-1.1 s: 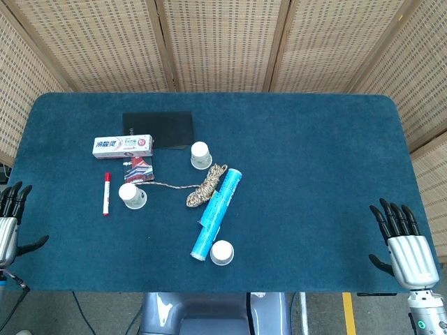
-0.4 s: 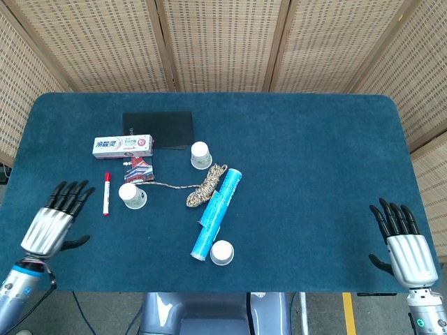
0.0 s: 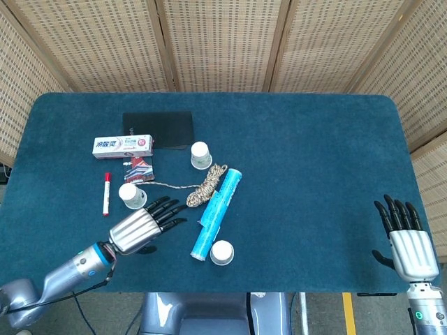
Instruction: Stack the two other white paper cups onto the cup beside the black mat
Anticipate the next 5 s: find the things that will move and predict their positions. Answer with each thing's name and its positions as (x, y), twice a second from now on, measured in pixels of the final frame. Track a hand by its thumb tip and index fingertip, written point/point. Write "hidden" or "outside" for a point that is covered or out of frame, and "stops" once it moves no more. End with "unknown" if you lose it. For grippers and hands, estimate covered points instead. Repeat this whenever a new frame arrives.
white paper cup: (222, 253) (222, 253) (226, 253) (233, 221) (214, 142) (206, 140) (203, 144) (200, 152) stops
left robot hand: (155, 248)/(186, 220) (207, 253)/(233, 237) (223, 256)/(244, 246) (226, 225)/(247, 210) (205, 151)/(219, 126) (200, 149)/(212, 125) (198, 151)/(208, 127) (188, 163)/(207, 122) (152, 186)/(172, 145) (120, 206)/(136, 171) (119, 208)/(131, 179)
right robot hand: (373, 251)/(376, 202) (379, 248)/(383, 198) (383, 246)/(390, 195) (386, 244)/(393, 195) (388, 242)/(397, 193) (390, 241)/(400, 191) (390, 241)/(400, 192) (389, 242)/(399, 193) (385, 244)/(393, 194) (382, 245)/(389, 195) (383, 246)/(390, 195)

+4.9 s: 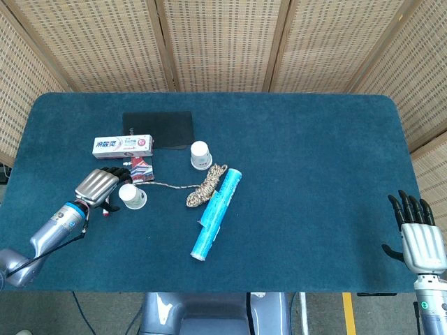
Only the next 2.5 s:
white paper cup: (133, 196) (133, 197) (153, 171) (187, 145) (198, 142) (200, 151)
left robot hand: (119, 209)/(131, 179) (122, 203)/(132, 179) (140, 179)/(149, 153) (176, 153)/(186, 128) (188, 149)/(193, 126) (182, 151)/(191, 103)

